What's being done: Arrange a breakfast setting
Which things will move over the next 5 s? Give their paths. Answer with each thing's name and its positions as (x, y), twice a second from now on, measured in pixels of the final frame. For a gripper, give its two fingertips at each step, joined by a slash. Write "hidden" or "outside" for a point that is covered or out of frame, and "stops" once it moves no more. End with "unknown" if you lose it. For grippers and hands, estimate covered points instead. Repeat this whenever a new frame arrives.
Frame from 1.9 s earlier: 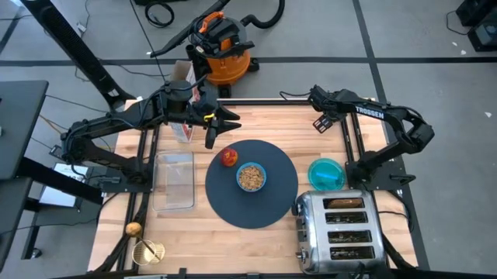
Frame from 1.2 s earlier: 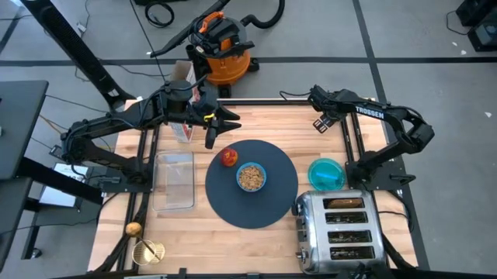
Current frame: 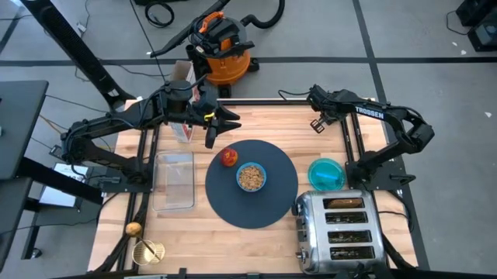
orange cup: hidden (329, 111) (319, 117) (297, 135) (279, 140) (275, 142) (272, 143) (269, 144) stops
robot's left gripper: (240, 119)/(241, 125) (239, 119)/(239, 126) (224, 121)/(224, 128) (210, 123)/(209, 131) stops
robot's right gripper: (330, 117)/(330, 117) (327, 113)/(327, 113) (310, 123)/(310, 122) (287, 143)/(288, 142) (272, 147)/(272, 147) (273, 139)/(273, 138) (267, 148)/(268, 148) (264, 147)/(264, 147) (264, 153)/(265, 152) (266, 153)/(267, 152) (266, 156)/(268, 150)

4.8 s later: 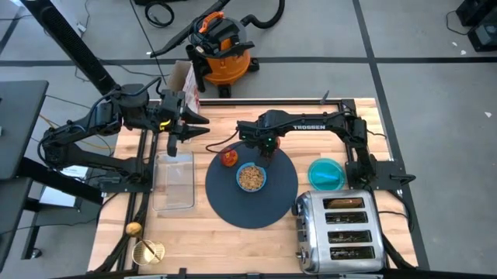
teal plastic plate: (326, 175) (326, 175) (326, 175) (326, 175) (326, 175) (326, 175) (327, 176) (328, 176) (326, 171) (318, 165) (283, 155)
robot's left gripper: (210, 122)/(209, 130) (210, 121)/(210, 129) (213, 120)/(212, 129) (213, 120)/(212, 129) (213, 121)/(212, 130) (207, 119)/(206, 126) (198, 115)/(197, 122) (196, 117)/(196, 125) (196, 117)/(196, 125) (195, 122)/(194, 129) (189, 124)/(187, 132)
robot's right gripper: (266, 156)/(268, 151) (270, 149)/(274, 142) (307, 147)/(313, 141) (320, 160)/(328, 161) (321, 155)/(328, 159) (318, 155)/(323, 159) (318, 157)/(323, 161) (320, 163)/(323, 166) (321, 164)/(322, 164) (317, 146)/(317, 146) (309, 102)/(309, 102)

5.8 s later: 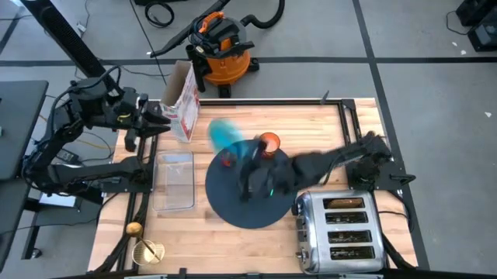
teal plastic plate: (227, 138) (228, 165) (229, 193) (229, 209) stops
robot's left gripper: (172, 122)/(171, 129) (166, 123)/(164, 129) (166, 122)/(165, 128) (166, 122)/(165, 128) (166, 122)/(165, 128) (165, 121)/(164, 128) (165, 127)/(162, 133) (165, 129)/(162, 136) (165, 128)/(163, 134) (166, 126)/(164, 132) (178, 138)/(174, 145)
robot's right gripper: (229, 160)/(229, 160) (228, 227)/(228, 227) (237, 224)/(237, 224) (239, 223)/(238, 222) (236, 226)/(233, 221) (271, 200)/(272, 191) (336, 217)/(336, 208) (339, 207)/(339, 199) (340, 208)/(340, 201) (336, 204)/(336, 196) (341, 206)/(340, 199)

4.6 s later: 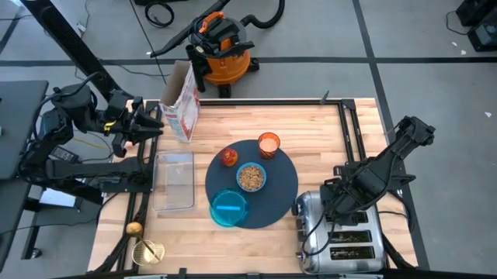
robot's left gripper: (167, 125)/(165, 132) (184, 145)/(179, 152) (197, 156)/(192, 163) (237, 186)/(234, 194) (276, 212)/(274, 221) (285, 217)/(285, 219) (293, 224)/(293, 224) (298, 220)/(298, 221) (302, 223)/(302, 223) (302, 221)/(302, 222) (303, 219)/(303, 219)
robot's right gripper: (337, 203)/(337, 196) (342, 207)/(341, 200) (342, 207)/(342, 202) (332, 198)/(333, 193) (333, 196)/(333, 191) (327, 185)/(328, 180) (325, 188)/(325, 182) (324, 186)/(324, 181) (343, 199)/(342, 194) (345, 208)/(343, 198) (342, 206)/(341, 199)

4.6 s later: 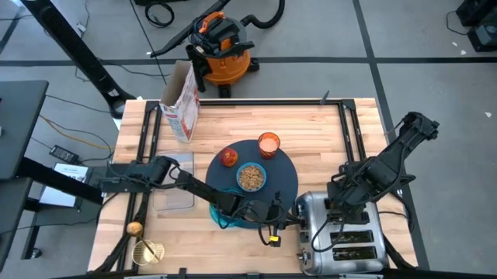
slice of toast: hidden hidden hidden (343, 205) (295, 207) (251, 209) (228, 211) (228, 209) stops
robot's left gripper: (302, 220)/(302, 221) (303, 219)/(303, 219) (302, 218)/(302, 219) (296, 214)/(296, 218) (254, 201)/(255, 210) (210, 187)/(210, 197) (200, 180)/(200, 189) (200, 179)/(199, 189) (199, 179)/(199, 189) (194, 193)/(193, 203) (163, 218)/(163, 225)
robot's right gripper: (345, 208)/(344, 197) (342, 205)/(341, 199) (343, 206)/(343, 204) (346, 203)/(346, 202) (317, 192)/(316, 191) (255, 211)/(254, 209) (229, 217)/(229, 216) (227, 214)/(226, 213) (233, 218)/(231, 217) (234, 216)/(229, 211) (235, 207)/(231, 198)

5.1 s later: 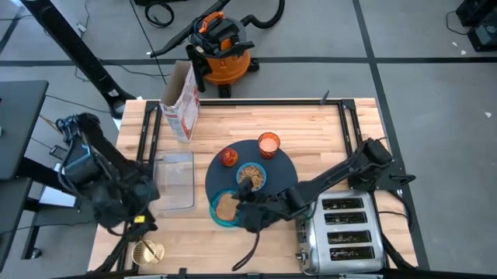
gold spoon: (143, 240) (143, 240) (143, 240) (142, 240) (141, 241) (141, 241) (141, 241) (138, 244) (136, 245) (143, 223) (154, 195)
robot's left gripper: (155, 223)/(157, 230) (140, 229)/(141, 237) (129, 218)/(128, 224) (134, 220)/(132, 226) (133, 227)/(132, 233) (127, 231)/(124, 237) (124, 238)/(123, 240) (116, 246)/(116, 246) (115, 250)/(115, 250) (108, 246)/(108, 247) (121, 227)/(121, 227)
robot's right gripper: (236, 206)/(232, 197) (234, 198)/(232, 185) (237, 202)/(236, 187) (237, 194)/(238, 179) (237, 193)/(237, 178) (240, 192)/(239, 178) (240, 191)/(239, 177) (240, 191)/(239, 177) (240, 192)/(239, 178) (239, 193)/(238, 179) (215, 198)/(214, 181)

